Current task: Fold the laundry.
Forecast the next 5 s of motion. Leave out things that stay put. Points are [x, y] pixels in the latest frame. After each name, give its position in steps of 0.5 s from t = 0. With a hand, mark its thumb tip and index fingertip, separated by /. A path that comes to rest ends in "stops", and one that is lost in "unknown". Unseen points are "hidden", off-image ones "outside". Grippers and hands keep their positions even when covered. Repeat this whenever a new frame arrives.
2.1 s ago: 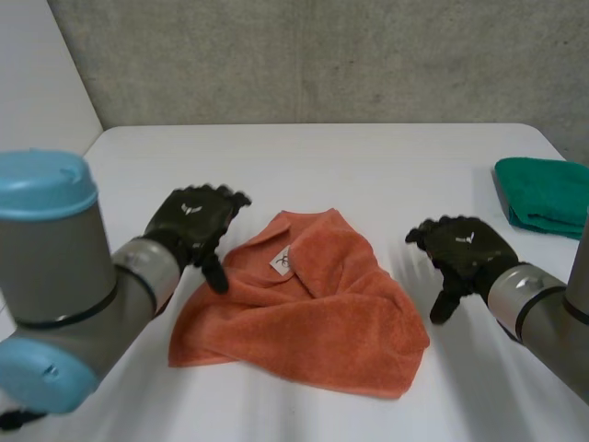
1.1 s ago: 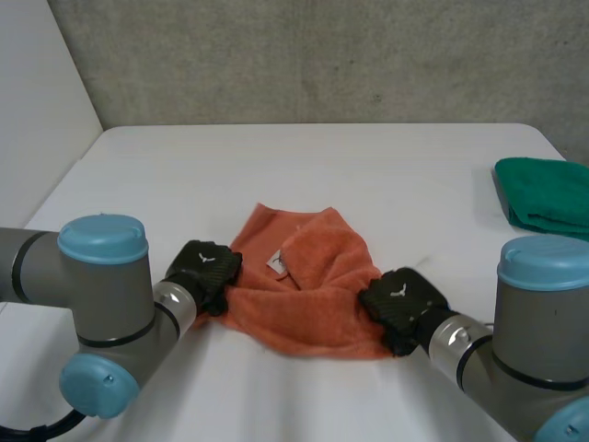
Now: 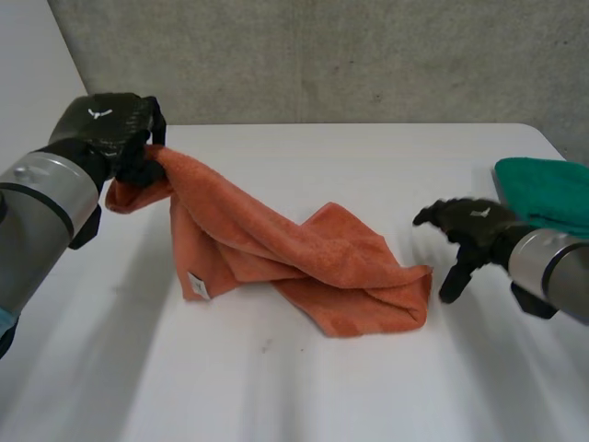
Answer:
orange towel: [281, 250] [275, 218] [304, 207] [307, 127] [304, 159] [296, 238] [294, 239] [294, 239] [294, 239] [294, 239] [302, 210]
left robot hand: [158, 172]/[159, 147] [124, 138]/[121, 108] [121, 178]/[120, 152] [118, 110]/[114, 86] [131, 174]/[132, 149] [141, 292]/[151, 262] [119, 320]/[135, 283] [112, 329]/[131, 290] [119, 322]/[138, 285] [116, 309]/[135, 283] [64, 196]/[74, 173]
right robot hand: [446, 297]/[415, 222] [466, 212]/[448, 168] [519, 147]/[503, 124] [485, 93]/[472, 68] [446, 180]/[427, 151] [436, 295]/[414, 262] [440, 295]/[421, 259] [439, 297]/[419, 260] [438, 297]/[418, 260] [438, 297]/[418, 260] [481, 208]/[465, 180]

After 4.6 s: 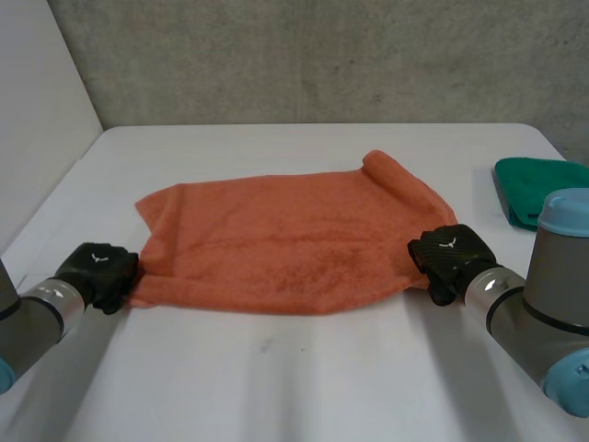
orange towel: [294, 239] [304, 203] [327, 239] [258, 159] [238, 173] [163, 189] [171, 191] [172, 201] [183, 213] [273, 195] [279, 86]
left robot hand: [116, 307]/[134, 283] [52, 168]/[59, 146] [127, 189]/[133, 176] [81, 84]/[87, 72] [106, 161]/[109, 144] outside outside outside outside [7, 96]/[9, 81] outside
right robot hand: [438, 297]/[418, 260] [492, 185]/[477, 160] [486, 173]/[471, 155] [477, 110]/[454, 60] [435, 237]/[410, 175] [357, 231]/[343, 154] [304, 249]/[286, 182] [290, 234]/[277, 195] [335, 202]/[324, 175] [514, 99]/[495, 77] outside

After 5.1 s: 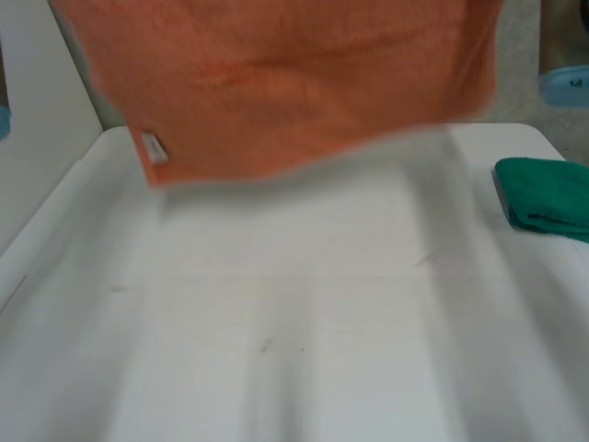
orange towel: [281, 64] [308, 186] [320, 200] [323, 200] [354, 217] [356, 213] [360, 200] [364, 195] [367, 190] [379, 194] [323, 197]
left robot hand: outside [114, 186]/[120, 166] [117, 222]/[124, 172] [177, 252]/[188, 203] [216, 252]/[217, 224] [207, 277]/[215, 242] [210, 283]/[217, 246] [219, 273]/[223, 243] [228, 263]/[229, 240] [136, 172]/[139, 153] [110, 130]/[116, 109]
right robot hand: outside [442, 208]/[421, 177] [451, 255]/[443, 232] [422, 154]/[413, 131] [401, 85]/[396, 62] [409, 88]/[403, 66] [413, 57]/[408, 35] [418, 44]/[413, 21] [422, 31]/[418, 7] [499, 66]/[493, 45] [524, 110]/[505, 89]

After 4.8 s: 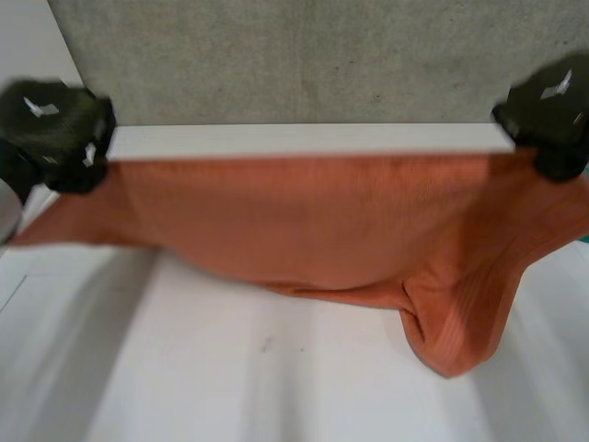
orange towel: [327, 230] [318, 147] [283, 115] [290, 235] [290, 234] [293, 228] [293, 224] [298, 263] [308, 269] [310, 252] [308, 250]
left robot hand: [98, 177]/[102, 157] [130, 59]/[136, 37] [111, 125]/[119, 99] [142, 308]/[164, 260] [143, 298]/[158, 244] [148, 288]/[159, 244] [136, 279]/[145, 250] [105, 323]/[133, 286] [131, 274]/[154, 245] [163, 211]/[177, 184] [156, 233]/[179, 173]
right robot hand: [541, 164]/[517, 144] [499, 29]/[488, 7] [481, 102]/[465, 73] [455, 301]/[430, 266] [457, 285]/[451, 268] [470, 269]/[466, 254] [481, 255]/[477, 241] [521, 318]/[485, 287] [501, 275]/[468, 241] [471, 199]/[453, 153] [488, 243]/[463, 175]

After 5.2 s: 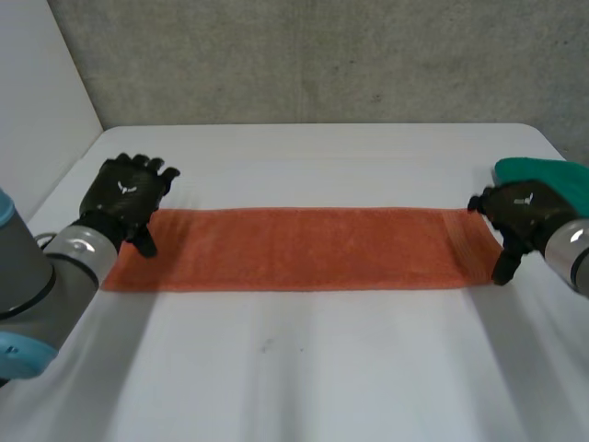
orange towel: [308, 250] [352, 260] [396, 271] [384, 274] [334, 271] [327, 271] [340, 272] [331, 274] [318, 276] [304, 277] [304, 277]
left robot hand: [150, 252]/[177, 173] [149, 262]/[175, 182] [148, 271]/[173, 192] [151, 269]/[177, 188] [156, 259]/[184, 176] [227, 259]/[261, 171] [237, 265]/[265, 176] [247, 278]/[267, 194] [256, 293]/[268, 216] [265, 308]/[270, 239] [268, 261]/[294, 177]
right robot hand: [500, 279]/[471, 206] outside outside outside [308, 244]/[266, 171] [421, 307]/[394, 244] [453, 273]/[428, 226] [425, 277]/[402, 228] [381, 290]/[360, 234] [338, 303]/[318, 240] [370, 271]/[348, 195]

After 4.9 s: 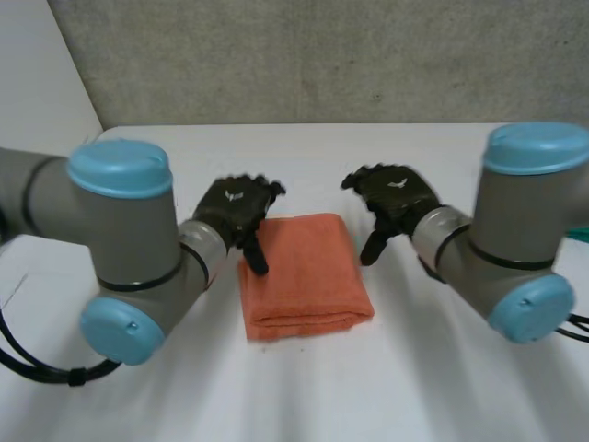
orange towel: [304, 277] [304, 277] [304, 277] [302, 275] [308, 264] [402, 235] [465, 213] [507, 195] [535, 183] [563, 176] [552, 186]
left robot hand: [261, 271]/[283, 192] [293, 224]/[336, 121] [297, 218]/[345, 115] [295, 220]/[342, 117] [294, 223]/[341, 120] [294, 225]/[340, 122] [293, 227]/[338, 125] [293, 230]/[334, 131] [293, 232]/[332, 134] stops
right robot hand: [366, 261]/[344, 185] [386, 314]/[362, 233] [319, 343]/[289, 268] [319, 331]/[291, 267] [324, 297]/[300, 250] [437, 250]/[415, 211] [511, 222]/[490, 186] [558, 206]/[539, 170] [586, 197]/[569, 160] outside [587, 215]/[572, 181]

